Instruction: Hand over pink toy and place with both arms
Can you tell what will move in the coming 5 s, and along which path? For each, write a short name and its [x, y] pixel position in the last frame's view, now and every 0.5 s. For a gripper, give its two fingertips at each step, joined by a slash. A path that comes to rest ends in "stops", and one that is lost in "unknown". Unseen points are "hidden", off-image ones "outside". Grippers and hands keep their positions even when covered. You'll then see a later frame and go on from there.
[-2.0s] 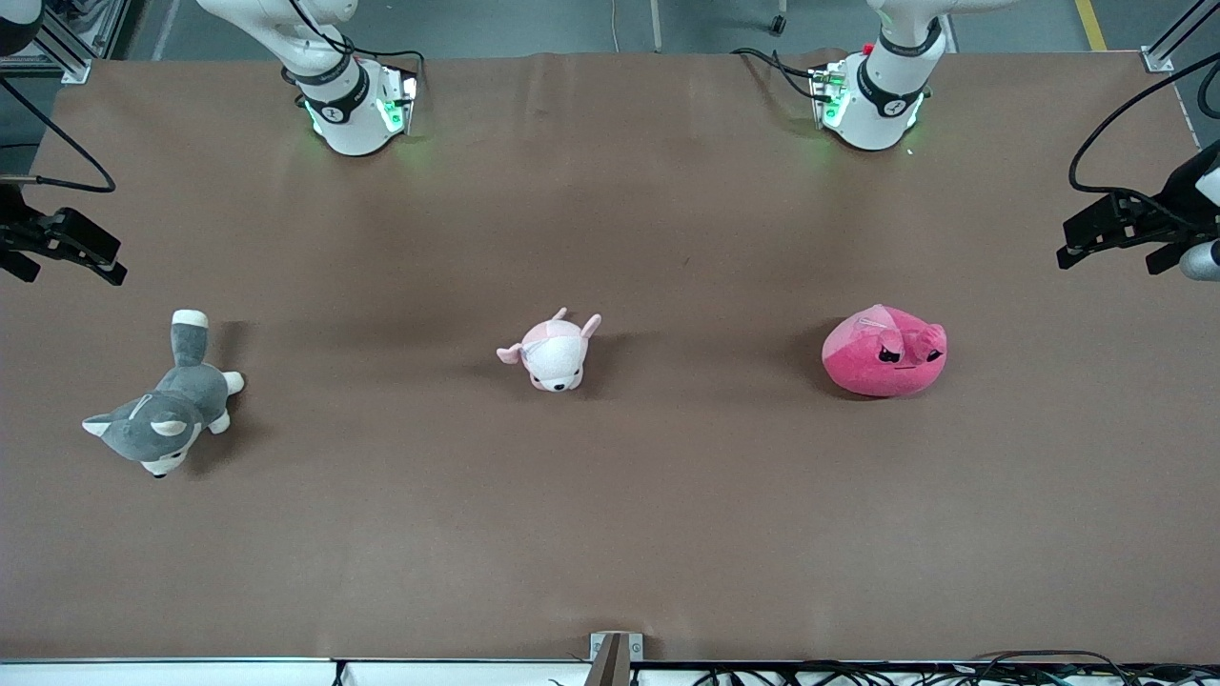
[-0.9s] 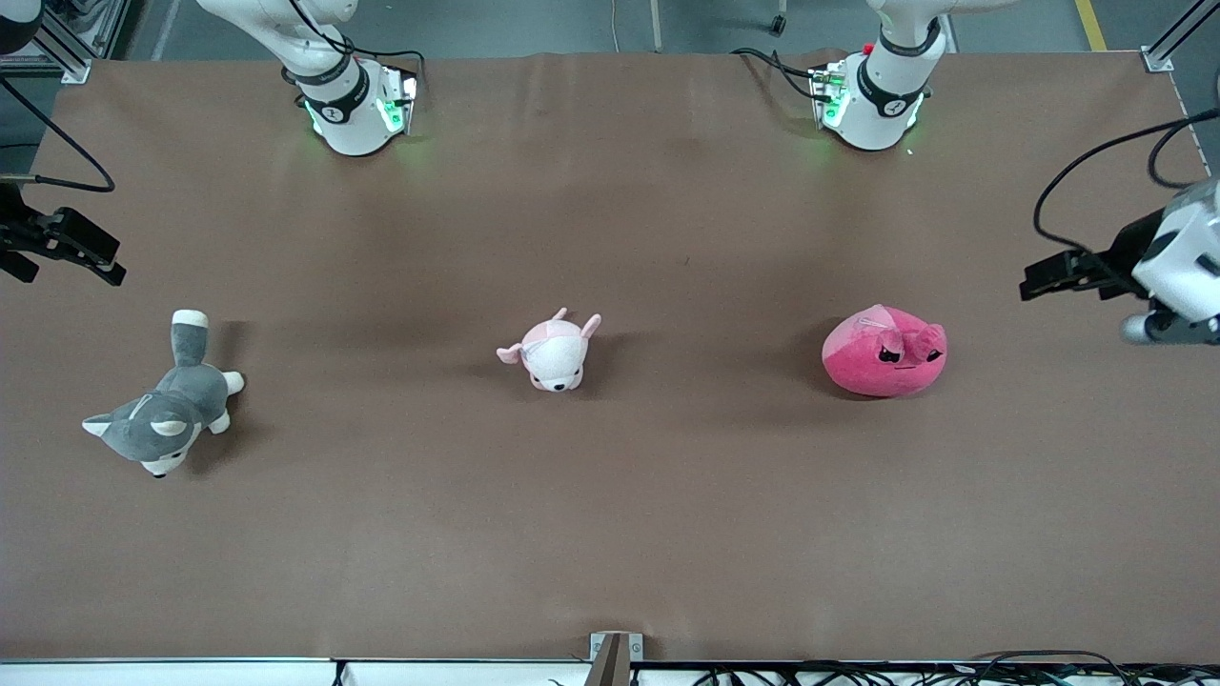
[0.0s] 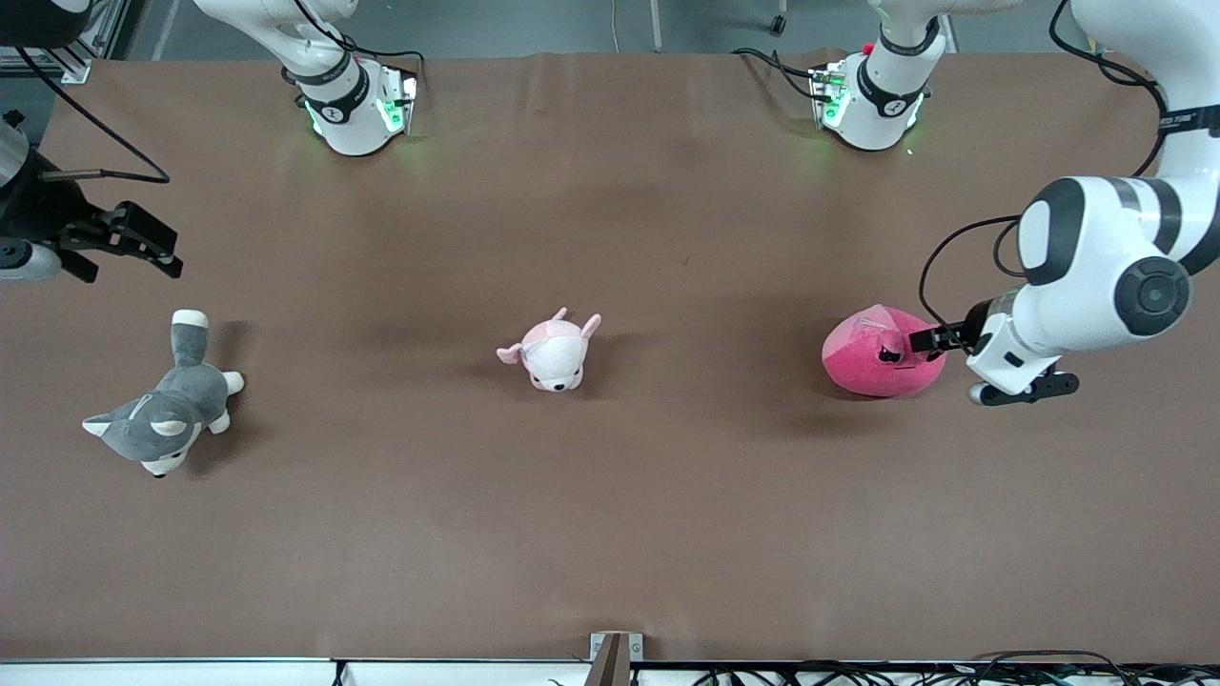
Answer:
round bright pink plush toy: [884, 353] [886, 353] [866, 356] [830, 362] [710, 318] [568, 275] [519, 272] [500, 272] stops
robot's left gripper: [916, 344]/[970, 335] [914, 345]/[943, 339] [929, 353]/[936, 351] [872, 342]/[879, 340] [736, 283]/[744, 281] [583, 230]/[591, 228] [517, 233]/[525, 232] [506, 233]/[514, 232] stops
robot's right gripper: [97, 275]/[176, 271] [107, 264]/[187, 250] [133, 264]/[211, 245] [174, 268]/[240, 246] [243, 291]/[276, 273] [270, 283]/[299, 273] [323, 265]/[356, 254] [392, 259]/[429, 244] [409, 264]/[449, 249] [429, 255]/[469, 238] [437, 249]/[476, 233]

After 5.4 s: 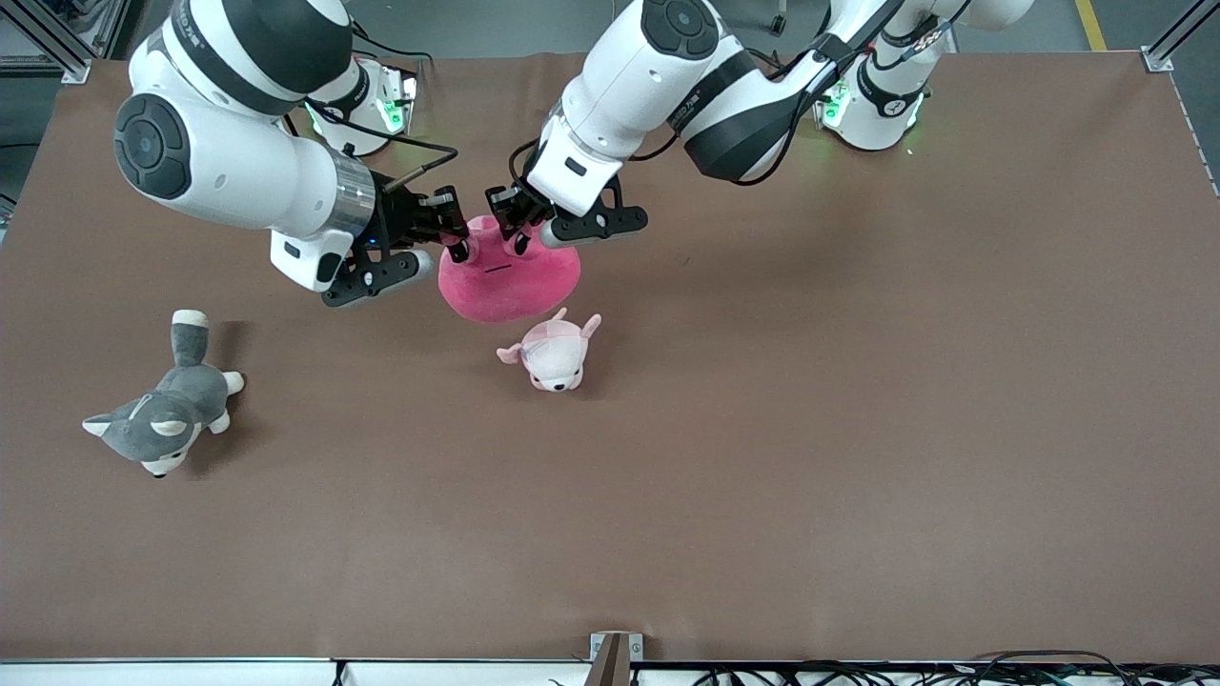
round bright pink plush toy: [509, 271] [506, 271] [463, 282] [364, 322] [335, 351] [350, 367] [363, 378] [366, 380] [366, 381] [358, 386] [355, 389]
robot's left gripper: [504, 234]/[512, 232] [504, 234]/[512, 233] [489, 238]/[532, 235] [542, 236]/[610, 234] [752, 269]/[824, 257] [930, 307]/[1003, 294] [1017, 240]/[1094, 236] [1059, 243]/[1140, 241] [1062, 258]/[1141, 256] [1061, 259]/[1139, 258] [1063, 272]/[1139, 270]
robot's right gripper: [448, 236]/[466, 228] [454, 233]/[459, 231] [447, 235]/[452, 233] [334, 286]/[339, 285] [285, 327]/[289, 327] [297, 343]/[301, 341] [314, 356]/[317, 355] [320, 359]/[323, 358] [325, 361]/[328, 360] [304, 374]/[325, 371] [177, 325]/[230, 326]

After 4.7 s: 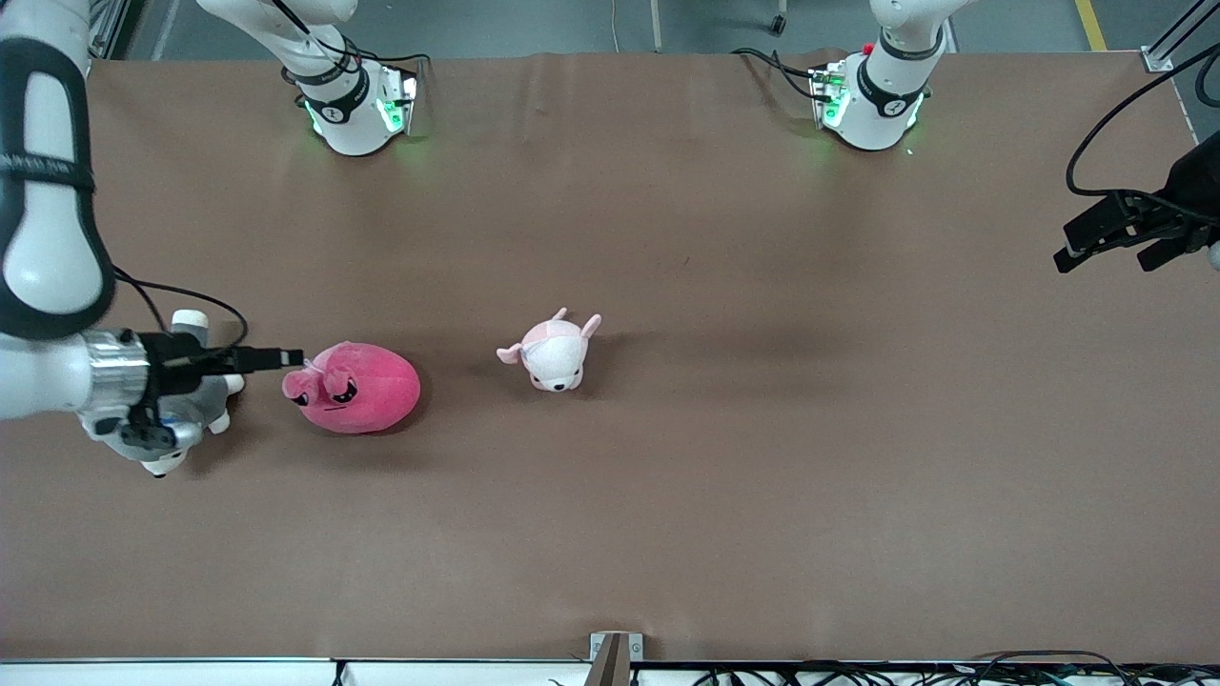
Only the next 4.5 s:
robot's right gripper: [265, 357]/[301, 356] [126, 321]/[190, 322] [48, 316]/[125, 323] [14, 318]/[97, 324] [13, 291]/[97, 298] [31, 267]/[113, 273] [39, 269]/[120, 272] stops

